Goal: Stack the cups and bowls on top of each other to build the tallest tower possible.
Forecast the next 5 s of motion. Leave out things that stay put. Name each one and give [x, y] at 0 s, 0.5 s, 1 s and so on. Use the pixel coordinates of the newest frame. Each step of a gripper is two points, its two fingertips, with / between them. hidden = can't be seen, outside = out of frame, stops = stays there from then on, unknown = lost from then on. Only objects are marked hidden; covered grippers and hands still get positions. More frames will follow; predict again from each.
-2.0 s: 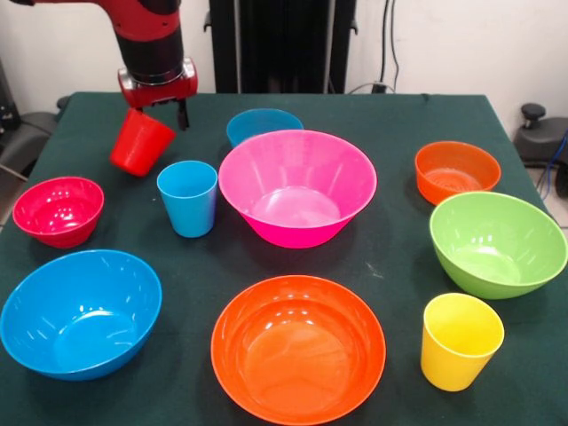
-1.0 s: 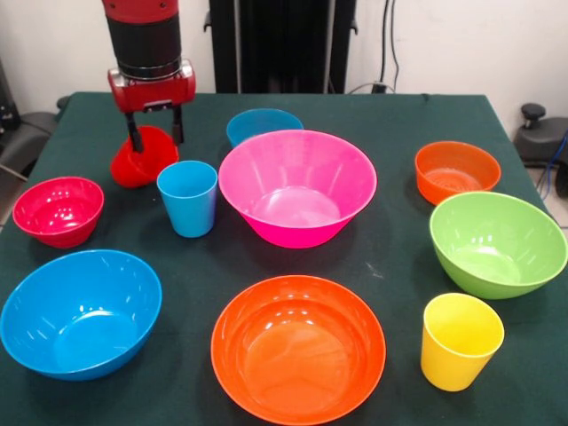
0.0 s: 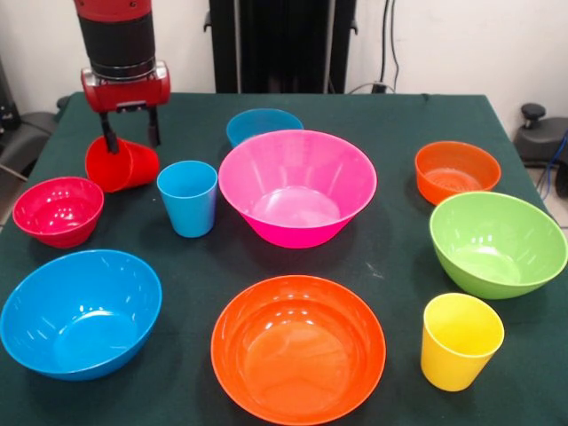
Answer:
red cup: [121, 164] [121, 154] [136, 139] [136, 136] [123, 130] [114, 127] [111, 125] [113, 126] [118, 128] [122, 130] [125, 131]
gripper: [154, 148]/[124, 152] [157, 142]/[128, 147] [172, 122]/[146, 127] [202, 115]/[177, 122] [214, 131]/[190, 139] [206, 125]/[180, 132] [211, 112]/[182, 117] [261, 100]/[231, 104] [233, 109]/[200, 111] [193, 139]/[160, 139] [169, 166]/[137, 166]

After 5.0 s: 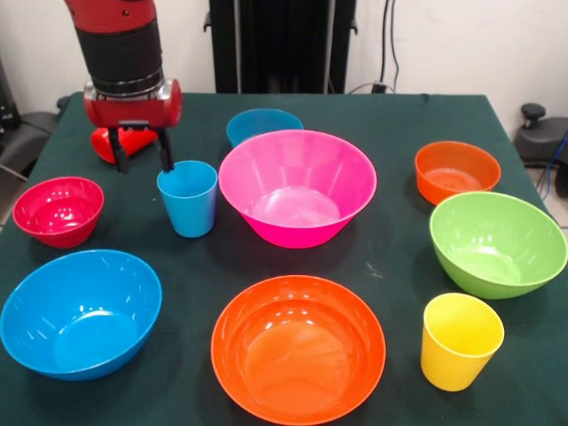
gripper: [165, 172]/[133, 173] [155, 187]/[123, 187] [142, 191]/[110, 190] [146, 188]/[113, 187] [142, 176]/[107, 175] [141, 172]/[105, 171] [149, 169]/[114, 168] [169, 164]/[135, 164] [173, 167]/[139, 168] [177, 172]/[142, 173] [220, 197]/[186, 200]

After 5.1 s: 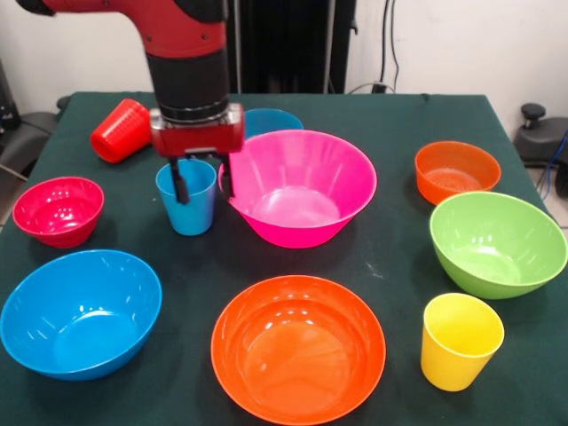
large pink bowl: [297, 188] [295, 177] [295, 183] [295, 192] stops
gripper: [226, 200]/[193, 203] [233, 214]/[200, 217] [225, 209]/[193, 211] [221, 186]/[186, 187] [191, 167]/[155, 167] [181, 171]/[146, 170] [193, 178]/[159, 178] [195, 179]/[162, 179] [188, 177]/[155, 176] [184, 175]/[151, 175] [187, 185]/[155, 185]

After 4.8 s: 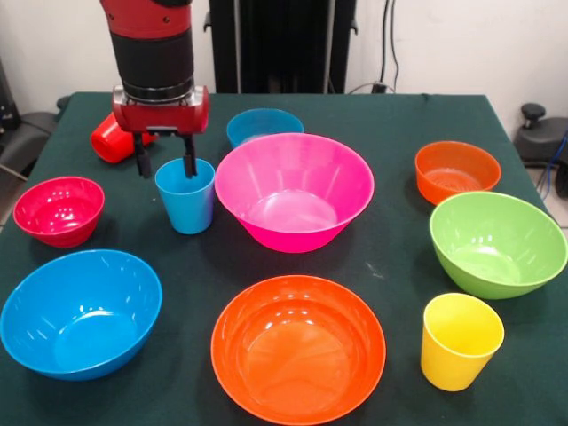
light blue cup: [186, 195] [184, 193] [185, 192] [192, 193] [201, 189] [200, 193] [196, 205] [185, 186] [179, 158] [215, 108] [272, 110]
large pink bowl: [295, 192] [295, 192] [295, 192] [295, 192] [303, 191] stops
gripper: [187, 177]/[154, 177] [181, 189]/[149, 189] [178, 194]/[148, 193] [191, 195]/[161, 195] [193, 196]/[164, 196] [178, 197]/[170, 197] [172, 192]/[171, 192] [161, 167]/[161, 167] [149, 147]/[149, 147] [175, 97]/[175, 97] [240, 79]/[240, 79]

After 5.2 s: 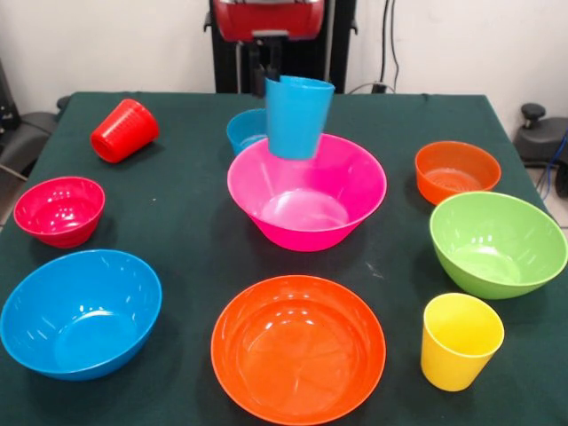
light blue cup: [297, 116] [318, 142] [310, 155] [297, 171] [304, 174] [293, 199] [294, 199] [288, 197] stops
gripper: [278, 107]/[278, 107] [293, 128]/[293, 128] [278, 142]/[278, 142] [272, 158]/[272, 158] [283, 159]/[279, 159] [297, 156]/[265, 157] [291, 145]/[258, 146] [280, 125]/[245, 124] [224, 106]/[190, 103] [188, 98]/[154, 94] [173, 129]/[137, 127]

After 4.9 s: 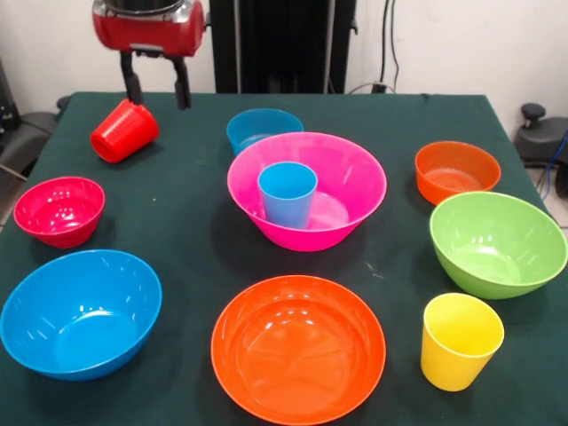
gripper: [181, 107]/[146, 104] [170, 139]/[134, 137] [177, 147]/[134, 149] [210, 167]/[163, 179] [211, 201]/[167, 220] [167, 230]/[124, 250] [137, 246]/[91, 266] [132, 252]/[87, 271] [127, 258]/[84, 277] [141, 254]/[100, 273] [150, 251]/[111, 271]

